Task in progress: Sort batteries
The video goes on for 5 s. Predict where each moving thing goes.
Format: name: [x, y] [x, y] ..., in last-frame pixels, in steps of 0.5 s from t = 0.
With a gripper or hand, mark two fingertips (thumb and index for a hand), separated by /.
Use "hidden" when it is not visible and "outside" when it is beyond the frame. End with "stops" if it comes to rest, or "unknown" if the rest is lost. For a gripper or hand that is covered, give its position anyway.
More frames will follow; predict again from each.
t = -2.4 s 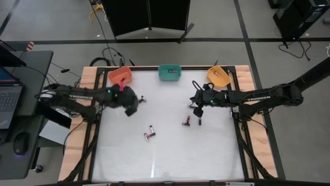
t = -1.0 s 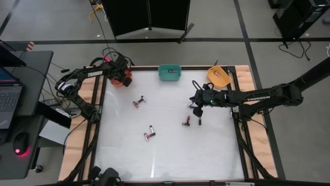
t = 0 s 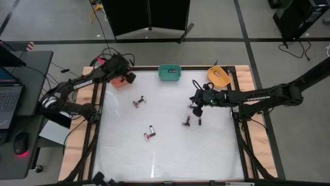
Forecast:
robot's left gripper: [129, 69]/[129, 69] [141, 81]/[141, 81] stops
robot's right gripper: [190, 99]/[190, 99] [186, 102]/[186, 102] [220, 113]/[220, 113] [228, 114]/[228, 114] [231, 113]/[231, 113] [232, 113]/[232, 113] [232, 112]/[232, 112] [233, 113]/[233, 112] [226, 107]/[226, 107] [231, 109]/[231, 109] [232, 111]/[232, 111]

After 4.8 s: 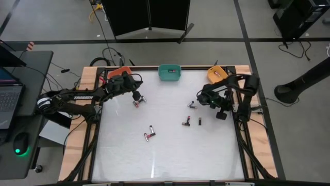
robot's right gripper: [233, 110]/[233, 110] [231, 111]/[231, 111] [218, 109]/[219, 108] [222, 111]/[224, 110] [221, 113]/[225, 111] [219, 112]/[220, 111] [204, 97]/[205, 96] [211, 78]/[212, 77] [214, 79]/[215, 78] [214, 78]/[216, 76] [211, 81]/[211, 81]

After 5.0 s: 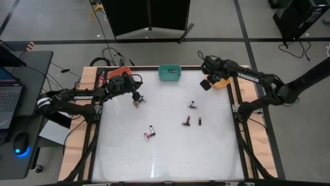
robot's right gripper: [211, 81]/[211, 81] [192, 106]/[193, 105] [187, 118]/[191, 116] [188, 119]/[192, 117] [190, 116]/[191, 116] [190, 117]/[192, 116] [190, 120]/[194, 119] [192, 118]/[193, 118] [187, 110]/[188, 109] [181, 79]/[182, 77] [179, 71]/[179, 70]

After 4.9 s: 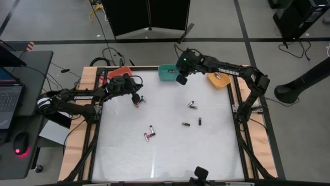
human hand: outside [197, 184]/[199, 181] [187, 181]/[189, 174] [186, 177]/[187, 171] [186, 176]/[187, 169] [189, 178]/[190, 172] [193, 180]/[194, 174] outside outside outside outside
robot's left gripper: [143, 85]/[143, 86] [143, 85]/[144, 85] [144, 85]/[144, 85] [144, 85]/[144, 86] [144, 85]/[144, 86] [144, 85]/[144, 86] [145, 89]/[145, 90] [147, 98]/[147, 98] [148, 111]/[148, 112] [149, 121]/[148, 122] [152, 126]/[150, 130]
robot's right gripper: [179, 72]/[180, 70] [174, 64]/[175, 62] [170, 73]/[170, 71] [171, 77]/[171, 76] [170, 78]/[170, 77] [170, 79]/[171, 76] [173, 74]/[173, 72] [176, 79]/[176, 79] [180, 91]/[180, 91] [181, 95]/[181, 95] [181, 96]/[181, 96]

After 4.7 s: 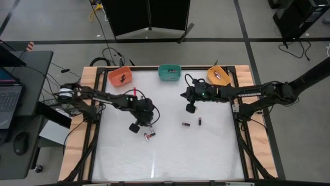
silver battery: [152, 129] [152, 129] [152, 129] [154, 129] [157, 126] [164, 112] [170, 100] [173, 95] [175, 93] [175, 92] [183, 84]
robot's left gripper: [150, 123]/[148, 126] [153, 127]/[150, 130] [153, 126]/[150, 129] [153, 127]/[152, 128] [156, 123]/[155, 124] [166, 114]/[166, 115] [170, 99]/[170, 100] [172, 95]/[172, 96] [174, 94]/[174, 96] [174, 94]/[174, 96] [175, 93]/[175, 98]
robot's right gripper: [181, 96]/[181, 96] [181, 96]/[181, 96] [181, 96]/[181, 96] [181, 96]/[181, 96] [181, 96]/[182, 96] [180, 100]/[180, 100] [178, 95]/[179, 93] [175, 97]/[176, 91] [172, 97]/[173, 91] [173, 94]/[173, 92] [176, 84]/[177, 82]

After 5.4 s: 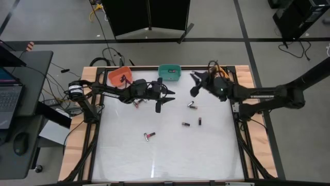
silver battery: [192, 73] hidden hidden hidden hidden hidden [216, 78] stops
robot's left gripper: [175, 93]/[175, 98] [173, 94]/[173, 99] [172, 94]/[172, 99] [172, 94]/[172, 99] [172, 94]/[172, 99] [171, 96]/[171, 100] [163, 103]/[163, 103] [158, 107]/[158, 107] stops
robot's right gripper: [191, 73]/[192, 72] [210, 76]/[211, 75] [214, 79]/[215, 78] [213, 80]/[214, 79] [211, 80]/[213, 78] [210, 78]/[211, 77] [194, 91]/[194, 91] [187, 119]/[187, 118] [187, 128]/[189, 124] stops

